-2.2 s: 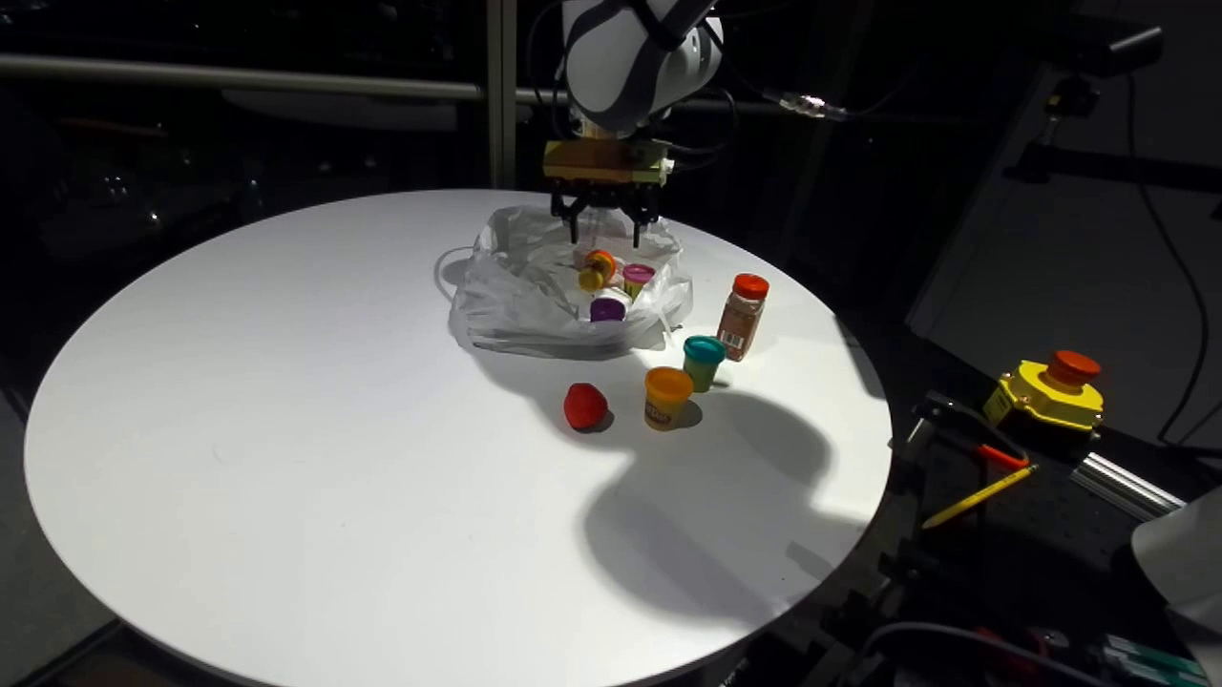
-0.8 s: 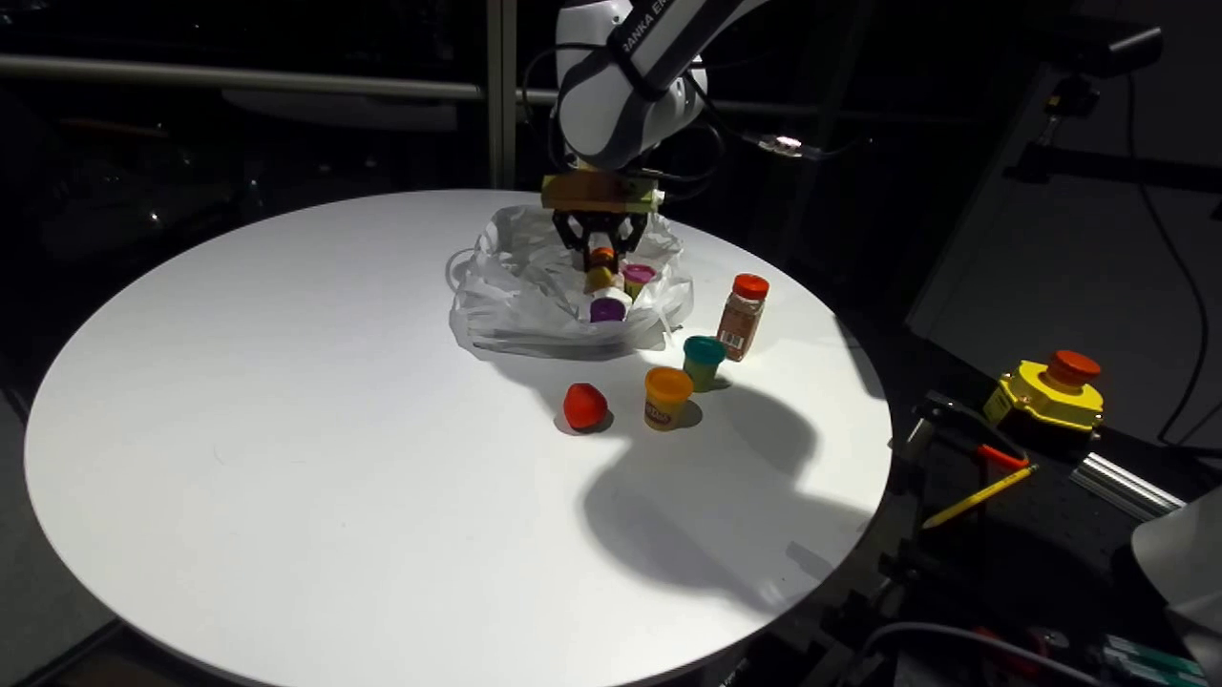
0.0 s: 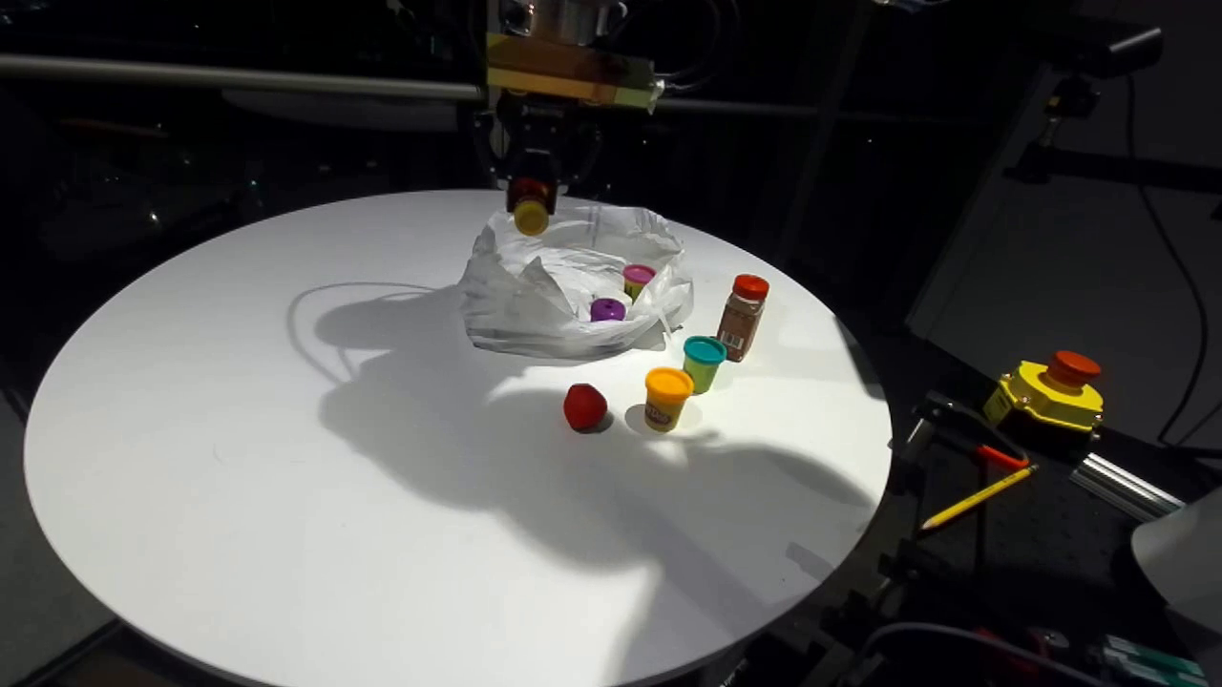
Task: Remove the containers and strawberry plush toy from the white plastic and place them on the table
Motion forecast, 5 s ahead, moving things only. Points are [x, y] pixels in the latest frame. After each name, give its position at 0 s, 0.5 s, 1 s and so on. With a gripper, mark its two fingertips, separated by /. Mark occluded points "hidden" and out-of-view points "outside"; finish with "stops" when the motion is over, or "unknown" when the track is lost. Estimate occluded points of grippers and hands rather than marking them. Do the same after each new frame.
yellow tub with red-orange lid: [531, 208] [489, 303] [510, 393] [524, 396] [527, 419] [497, 494] [487, 510] [504, 458] [495, 467] [490, 487] [497, 462]
gripper: [548, 209]/[513, 207] [482, 300]/[437, 310] [559, 398]/[530, 424] [568, 392]/[543, 420] [545, 373]/[506, 410] [531, 307]/[457, 341] [519, 287]/[435, 306] [587, 244]/[512, 249] [698, 179]/[637, 172] [693, 174]/[634, 160] [651, 178]/[588, 165]

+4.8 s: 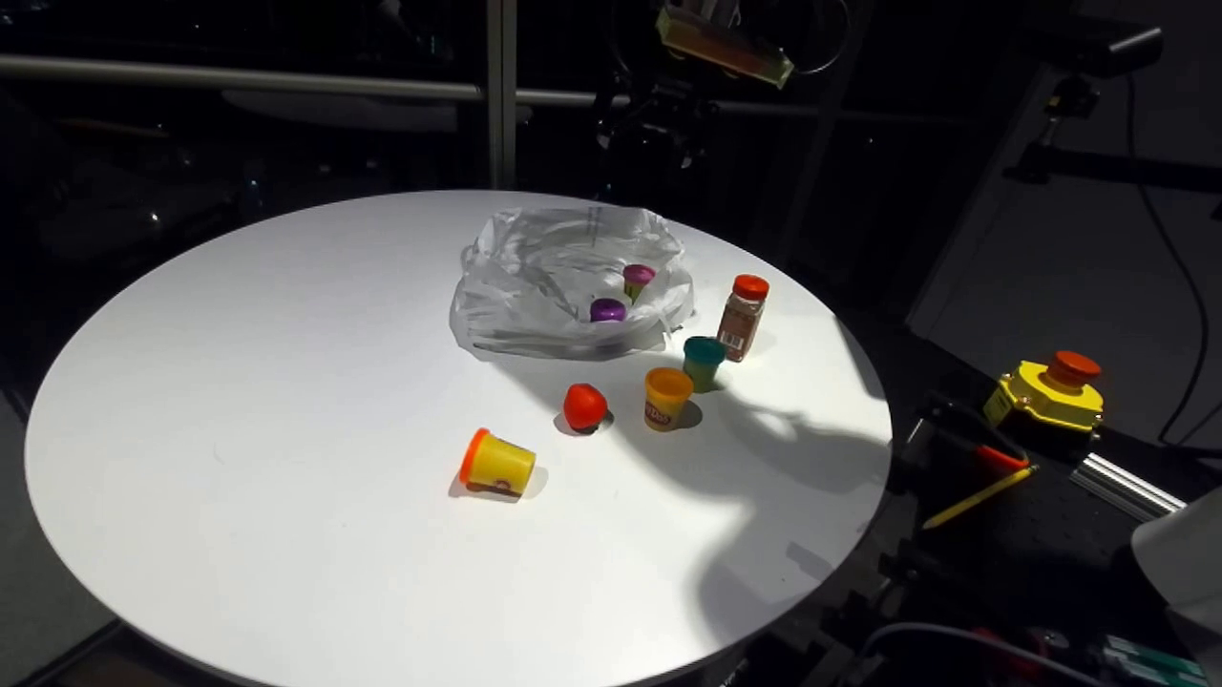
yellow tub with pink lid: [638, 284] [638, 284] [638, 284] [638, 284] [638, 284] [638, 284] [636, 284] [639, 248] [649, 213] [642, 267] [629, 359]
gripper: [667, 182]/[607, 169] [648, 174]/[585, 161] [629, 193]/[567, 177] [657, 263]/[598, 257] [671, 267]/[611, 267] [662, 279]/[604, 275] [657, 281]/[611, 275] [654, 257]/[622, 253] [666, 191]/[628, 187] [658, 260]/[614, 260] [638, 346]/[597, 360]

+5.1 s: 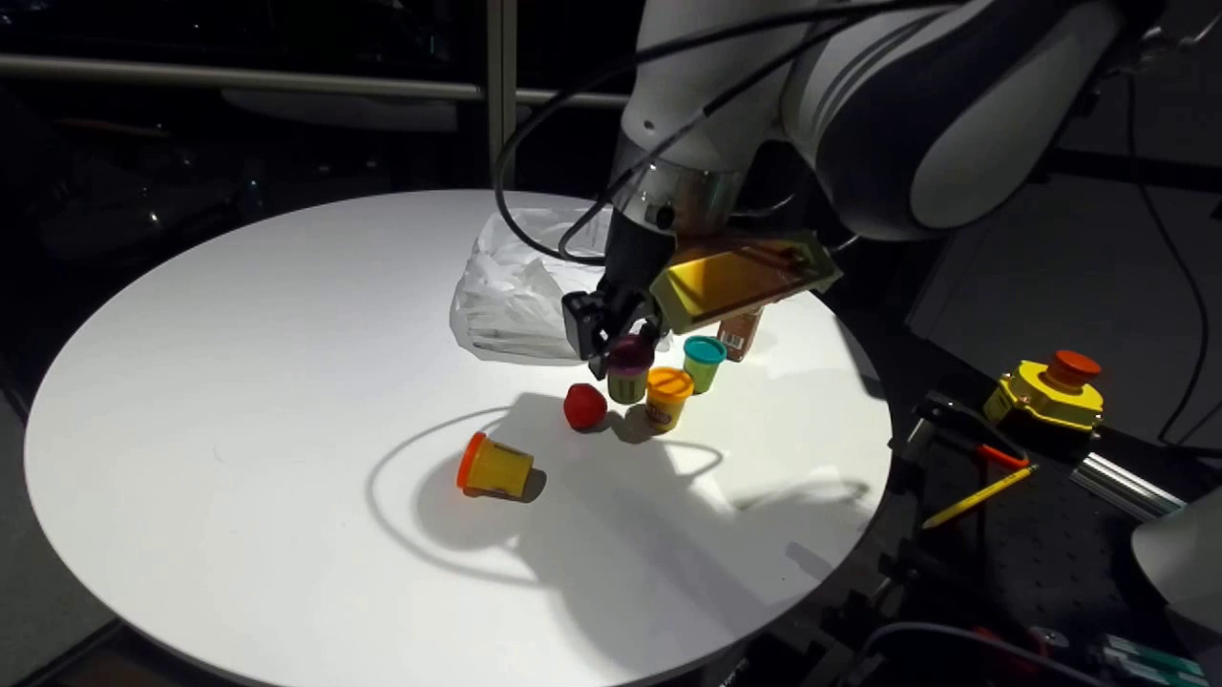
yellow tub with pink lid: [628, 370] [619, 402] stops
purple container: hidden [605, 319] [605, 319] [605, 319] [605, 319] [605, 319] [603, 316] [606, 302] [630, 284] [673, 323] [716, 362]
gripper: [637, 357]/[597, 372] [625, 393]/[590, 411] [644, 346]/[578, 369] [669, 268]/[601, 278] [639, 270]/[571, 273] [638, 300]/[571, 300] [633, 318]/[578, 315] [622, 295]/[587, 291] [653, 274]/[613, 270] [735, 313]/[688, 313] [781, 364]/[735, 367]

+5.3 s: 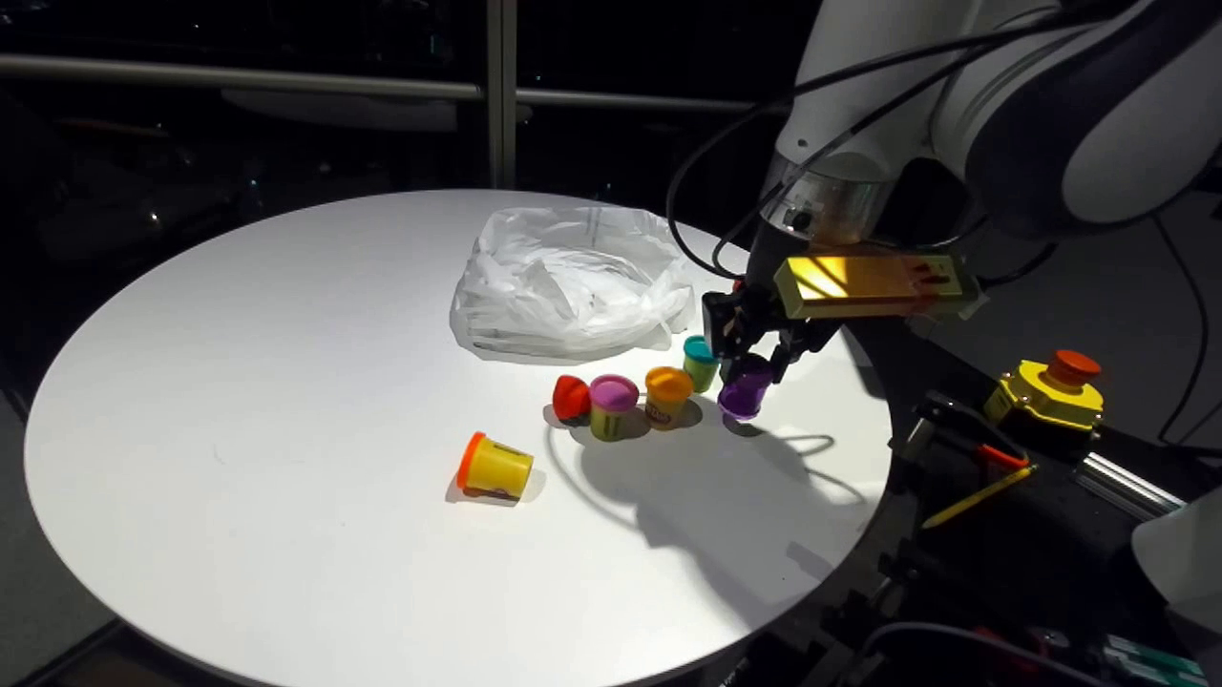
small white block: [615, 307] [615, 307] [615, 307] [615, 307] [615, 307] [615, 307] [615, 307] [617, 298] [628, 259] [672, 242] [744, 285]
gripper: [768, 377]/[727, 380] [760, 383]/[712, 387] [740, 284]/[667, 280] [675, 231]/[610, 238] [642, 254]/[588, 273] [645, 273]/[594, 287] [640, 288]/[590, 300] [628, 296]/[599, 304] [632, 242]/[601, 246] [677, 227]/[641, 230] [765, 281]/[724, 284]

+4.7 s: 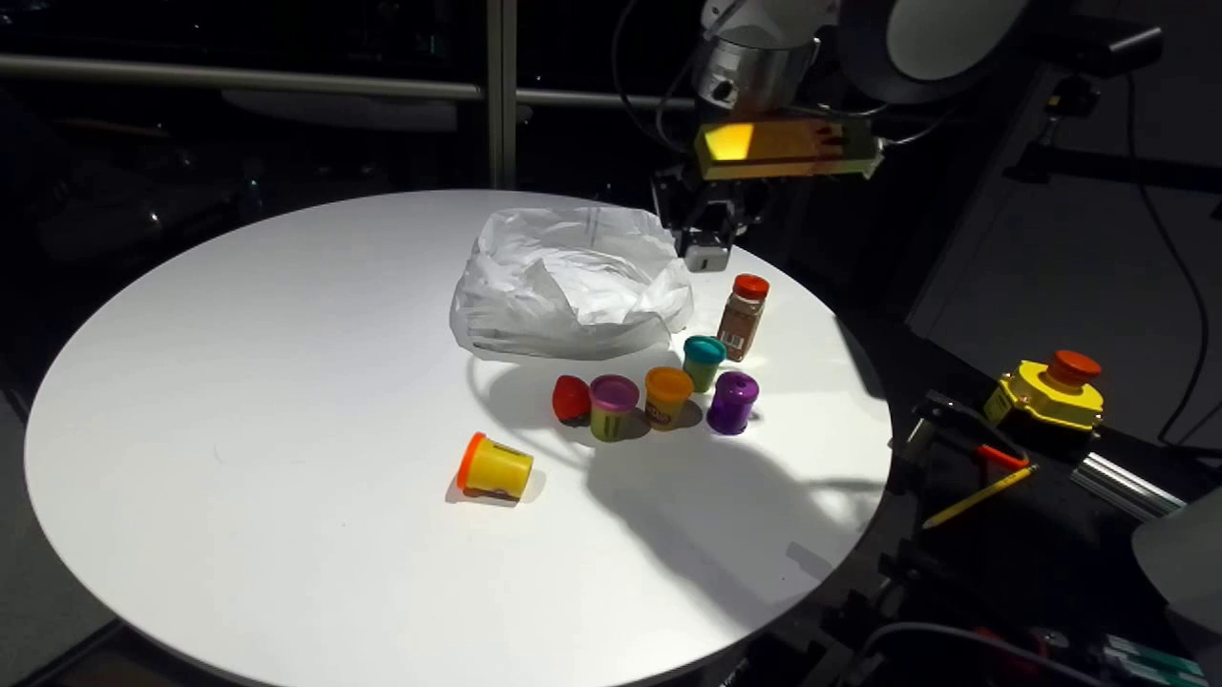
small white block: [706, 256] [776, 311] [773, 355] [761, 370] stops
white bottle with red label: hidden hidden hidden hidden hidden hidden hidden hidden hidden [559, 258] [584, 244]
white plastic bag: [571, 284] [571, 284] [571, 284] [571, 284] [571, 284] [571, 284] [571, 284] [571, 284] [569, 283] [583, 279] [624, 275]
gripper: [718, 246]/[679, 250] [792, 306]/[751, 308] [788, 350]/[750, 349] [778, 357]/[730, 356] [778, 272]/[708, 273] [688, 192]/[618, 190] [617, 260]/[554, 271] [572, 290]/[514, 307] [549, 304]/[510, 315] [558, 275]/[522, 285] [599, 244]/[562, 255]

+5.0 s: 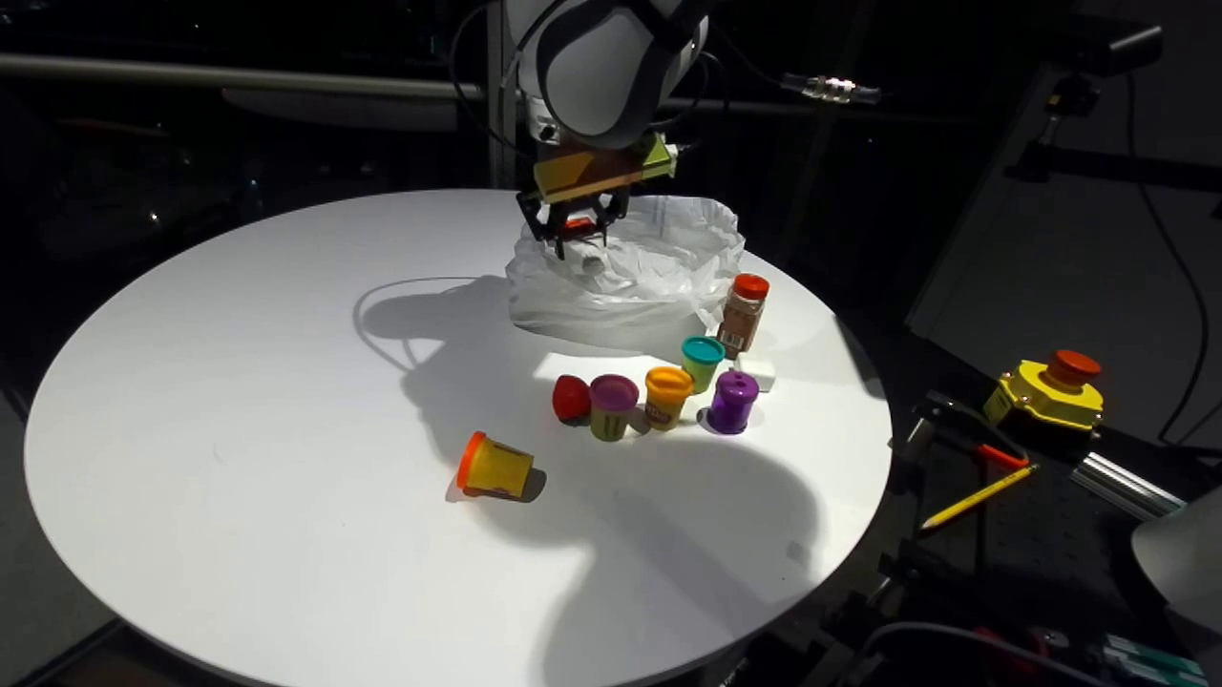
white bottle with red label: [584, 244] [600, 258] hidden hidden hidden [597, 239] [590, 219] [553, 249] [518, 343] [511, 368] [510, 368]
gripper: [599, 244]/[562, 255] [612, 267]/[578, 273] [611, 266]/[572, 272] [611, 253]/[564, 261] [609, 257]/[577, 263] [614, 230]/[581, 235] [629, 182]/[590, 186] [571, 231]/[525, 238] [539, 334]/[492, 341] [538, 326]/[468, 335] [605, 254]/[520, 269]

